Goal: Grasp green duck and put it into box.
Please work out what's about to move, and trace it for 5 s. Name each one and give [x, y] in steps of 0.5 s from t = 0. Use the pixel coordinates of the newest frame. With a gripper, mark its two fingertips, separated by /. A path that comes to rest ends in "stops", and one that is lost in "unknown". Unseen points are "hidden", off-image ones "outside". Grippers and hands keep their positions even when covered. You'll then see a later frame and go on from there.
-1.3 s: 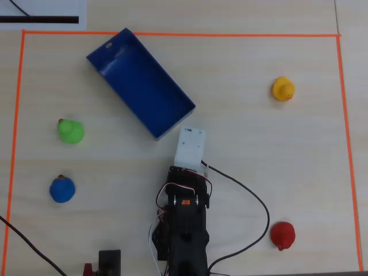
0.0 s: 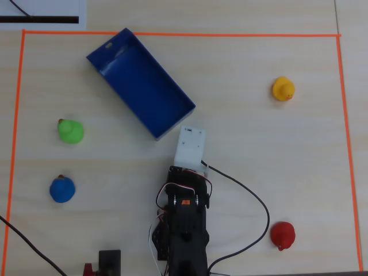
gripper: [184, 171]/[184, 171] [173, 171]/[172, 171] [178, 165]/[177, 165] [134, 148]/[108, 149] [101, 121]/[76, 127] [74, 134]/[49, 140] [79, 126]/[56, 131] [76, 130]/[54, 135] [69, 124]/[46, 129] [68, 125]/[46, 129] [66, 124]/[61, 124]

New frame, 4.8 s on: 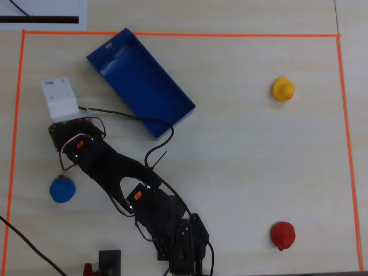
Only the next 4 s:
green duck: [67, 129] hidden hidden [165, 103] hidden hidden [152, 113] stops
gripper: [65, 124]/[58, 126] [68, 87]/[63, 87] [150, 65]/[146, 64] [166, 97]/[162, 96] [161, 89]/[142, 85] [176, 121]/[176, 121] [181, 164]/[181, 164] [179, 171]/[178, 171] [179, 171]/[176, 171]

